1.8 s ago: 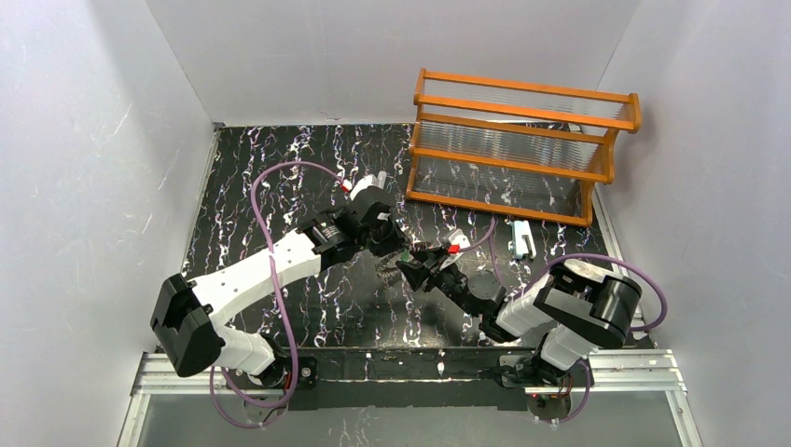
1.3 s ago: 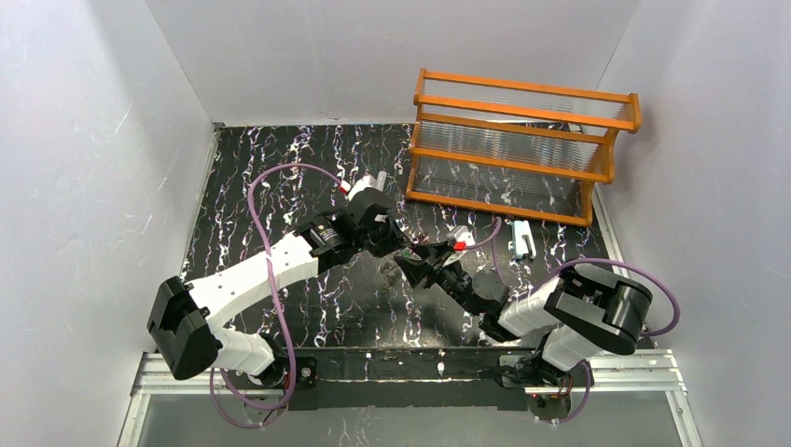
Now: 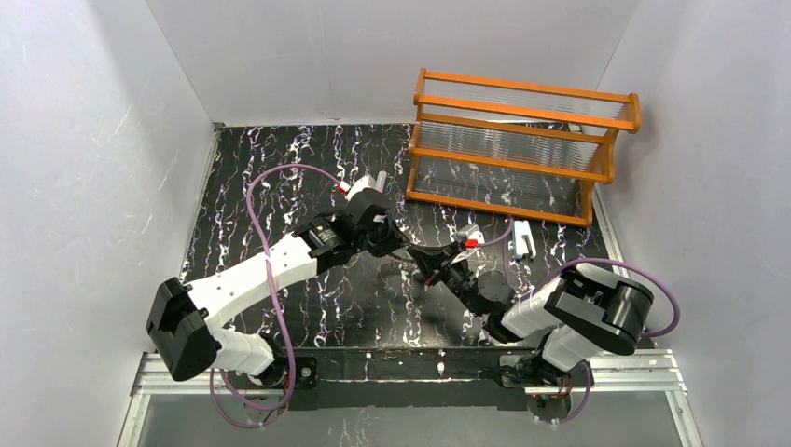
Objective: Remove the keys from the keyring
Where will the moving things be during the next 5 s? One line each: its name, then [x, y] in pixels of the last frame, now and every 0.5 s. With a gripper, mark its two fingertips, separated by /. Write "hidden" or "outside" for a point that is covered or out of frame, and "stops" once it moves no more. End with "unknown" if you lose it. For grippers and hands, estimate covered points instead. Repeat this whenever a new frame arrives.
large metal keyring with small loops: [403, 257] [402, 257] [409, 274] [419, 272] stops
robot's left gripper: [407, 240]/[409, 239] [414, 246]/[415, 245] [392, 215]/[411, 219] [399, 244]/[412, 257] [398, 241]/[408, 248] [400, 243]/[411, 251] [404, 246]/[414, 255] [412, 246]/[420, 253] [412, 247]/[422, 255] [415, 250]/[423, 256] [419, 251]/[420, 252]

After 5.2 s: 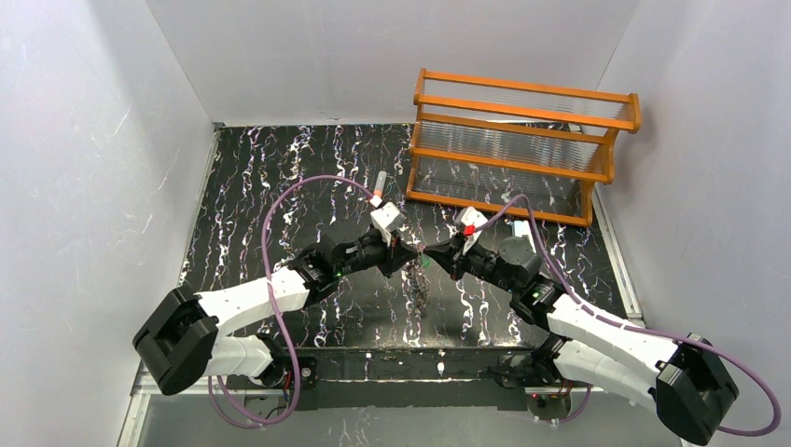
key with green tag: [426, 261] [420, 263] [418, 266] [417, 269] [419, 267] [418, 269] stops
robot's right gripper: [425, 248]/[425, 248] [414, 255]/[421, 242] [430, 270]/[438, 250] [419, 277]/[423, 256] [418, 269]/[418, 267] [418, 265]/[418, 265] [410, 234]/[412, 226] [427, 263]/[434, 251] [422, 263]/[426, 250] [419, 265]/[421, 257] [419, 263]/[419, 263]

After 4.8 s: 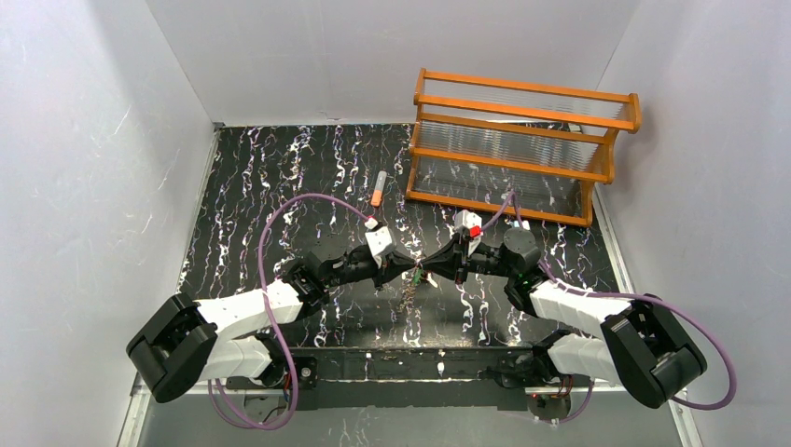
key with green tag: [418, 275] [416, 272] [414, 268] [412, 268] [411, 269] [412, 269] [402, 272] [413, 277] [419, 280] stops
robot's left gripper: [416, 263]/[416, 265] [410, 249]/[416, 261] [407, 247]/[416, 256] [404, 248]/[414, 257] [404, 252]/[407, 255] [407, 252]/[409, 254] [397, 243]/[398, 243] [394, 245]/[402, 247] [402, 252]/[412, 254] [403, 265]/[413, 267] [411, 271]/[412, 271]

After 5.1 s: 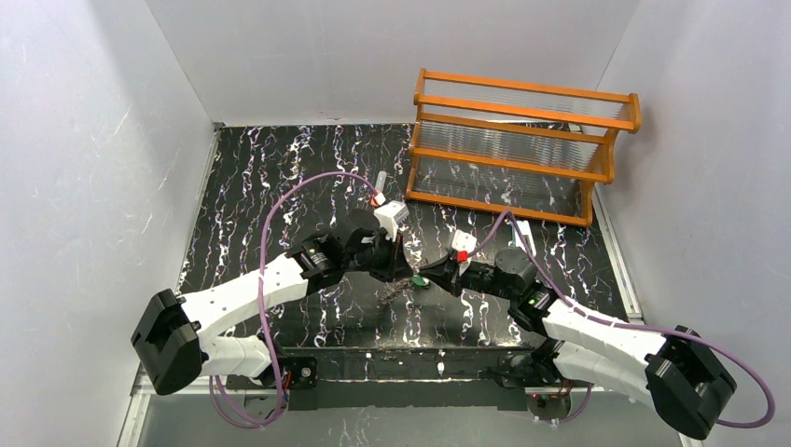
robot's right gripper: [418, 271]/[419, 269] [416, 267]/[421, 256] [417, 279]/[422, 269] [416, 277]/[418, 274] [417, 281]/[418, 278] [421, 279]/[421, 279] [422, 279]/[422, 279] [419, 274]/[419, 274] [416, 267]/[423, 253] [415, 275]/[426, 268] [415, 282]/[421, 279]

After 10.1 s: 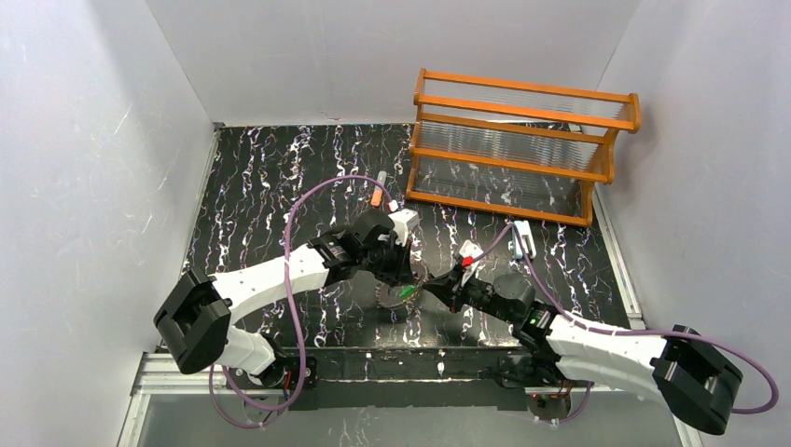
large metal keyring with small loops: [402, 284] [411, 284] [422, 285] [420, 285] [417, 287] [413, 288] [409, 290] [412, 292] [408, 292] [413, 293] [415, 293]
robot's left gripper: [411, 279]/[413, 280] [391, 249]/[393, 249] [387, 250]/[393, 253] [396, 237]/[404, 245] [401, 246]/[407, 257] [406, 253]/[410, 265] [410, 262]/[413, 271] [411, 270]/[412, 271] stops
robot's right gripper: [424, 282]/[424, 282] [434, 267]/[434, 267] [432, 267]/[432, 267] [432, 258]/[432, 258] [419, 263]/[419, 263] [415, 261]/[415, 261] [412, 265]/[412, 265] [414, 267]/[415, 256] [427, 282]/[431, 263] [423, 283]/[427, 265] [420, 276]/[422, 265]

